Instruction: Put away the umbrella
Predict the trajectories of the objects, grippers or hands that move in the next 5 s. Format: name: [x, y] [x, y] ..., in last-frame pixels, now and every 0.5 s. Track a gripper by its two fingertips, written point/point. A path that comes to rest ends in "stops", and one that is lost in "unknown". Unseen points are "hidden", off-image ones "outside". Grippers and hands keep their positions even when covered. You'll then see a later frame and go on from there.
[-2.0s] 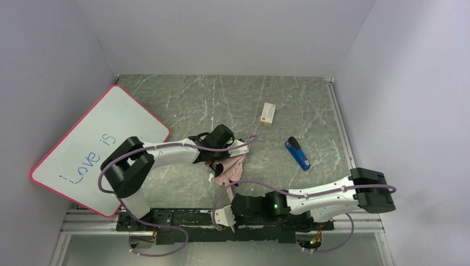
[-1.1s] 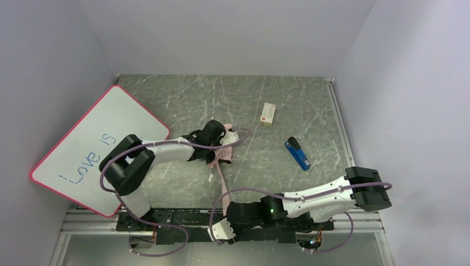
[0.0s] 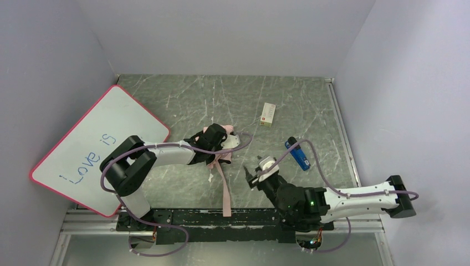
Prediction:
robot's left gripper: [208, 136]/[209, 139] [209, 137]/[210, 139] [218, 139]/[218, 142] [222, 141]/[222, 143] [223, 142]/[223, 144] [223, 143]/[223, 145] [222, 142]/[221, 147] [221, 131]/[225, 145] [178, 113]/[196, 124] [182, 101]/[198, 110] [208, 120]/[215, 134]
robot's right gripper: [244, 165]/[257, 156] [274, 128]/[288, 129] [245, 115]/[255, 107] [240, 128]/[244, 114] [237, 142]/[240, 129] [232, 151]/[235, 138] [231, 150]/[232, 145] [231, 149]/[233, 144] [228, 149]/[229, 142] [225, 151]/[227, 143] [225, 154]/[227, 147]

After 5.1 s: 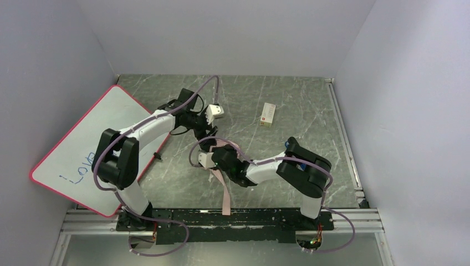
robot's left gripper: [213, 130]/[217, 144] [214, 143]/[215, 155] [216, 148]/[216, 157] [218, 151]/[218, 160] [218, 151]/[218, 160] stops
robot's right gripper: [225, 154]/[226, 147] [225, 155]/[226, 148] [226, 156]/[227, 149] [230, 163]/[232, 151] [230, 165]/[239, 153] [230, 187]/[241, 183] [226, 192]/[233, 190] [234, 194]/[234, 194] [237, 198]/[237, 198] [236, 205]/[236, 205] [236, 207]/[236, 207]

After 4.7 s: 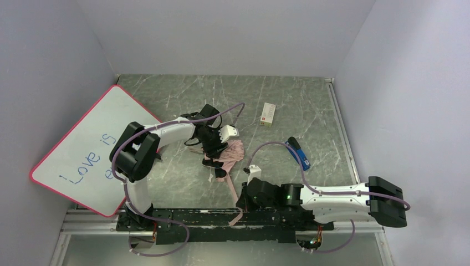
robot's right gripper: [237, 205]/[237, 205] [232, 207]/[232, 207] [230, 213]/[230, 213] [235, 214]/[235, 214] [240, 216]/[243, 215] [245, 201]/[252, 198] [241, 193]/[250, 190] [241, 190]/[250, 186] [242, 190]/[250, 186] [242, 198]/[246, 196] [242, 207]/[243, 206]

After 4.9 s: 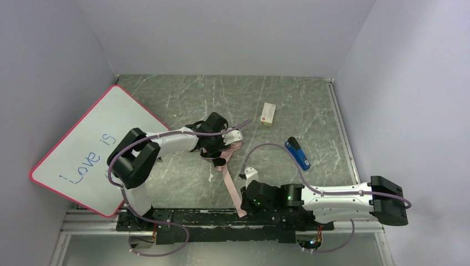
robot's left gripper: [213, 140]/[216, 149] [215, 138]/[217, 148] [216, 139]/[218, 148] [218, 140]/[218, 149] [220, 144]/[219, 152] [220, 145]/[220, 153] [221, 146]/[220, 153] [221, 147]/[220, 153] [220, 146]/[220, 153] [223, 143]/[226, 162] [184, 123]/[204, 138]
robot's right gripper: [241, 206]/[242, 206] [247, 183]/[254, 181] [262, 147]/[271, 148] [264, 115]/[278, 117] [247, 123]/[257, 112] [235, 146]/[237, 130] [232, 152]/[234, 136] [230, 158]/[231, 144] [230, 156]/[231, 150] stops

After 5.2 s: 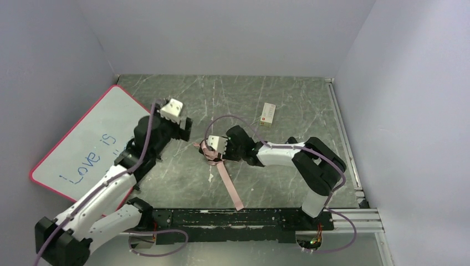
pink folded umbrella: [218, 153] [220, 156] [222, 158] stops
robot's left gripper: [170, 111]/[192, 121] [191, 114]/[205, 128] [212, 137]/[215, 153] [217, 150]/[216, 163] [217, 154]/[216, 164] stops
robot's right gripper: [228, 154]/[230, 147] [228, 156]/[230, 149] [229, 160]/[230, 153] [228, 160]/[230, 153] [228, 161]/[229, 154] [229, 164]/[231, 154] [234, 169]/[241, 155] [232, 178]/[241, 170] [225, 184]/[236, 181] [218, 179]/[228, 177] [219, 178]/[222, 178]

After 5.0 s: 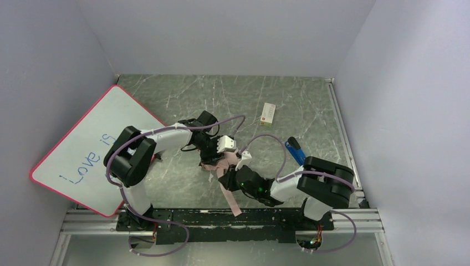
pink folded umbrella: [222, 161] [223, 160] [224, 158] [227, 160] [231, 160] [232, 151] [232, 148] stops
robot's left gripper: [216, 155]/[216, 165] [216, 154]/[217, 163] [216, 153]/[218, 162] [219, 154]/[221, 163] [223, 153]/[225, 163] [223, 144]/[225, 153] [222, 142]/[225, 151] stops
robot's right gripper: [219, 178]/[222, 178] [227, 176]/[227, 176] [234, 178]/[234, 178] [233, 183]/[233, 183] [235, 185]/[235, 185] [232, 193]/[232, 193] [244, 180]/[251, 180] [264, 150]/[276, 152] [259, 115]/[273, 114] [245, 123]/[251, 110] [240, 142]/[240, 128]

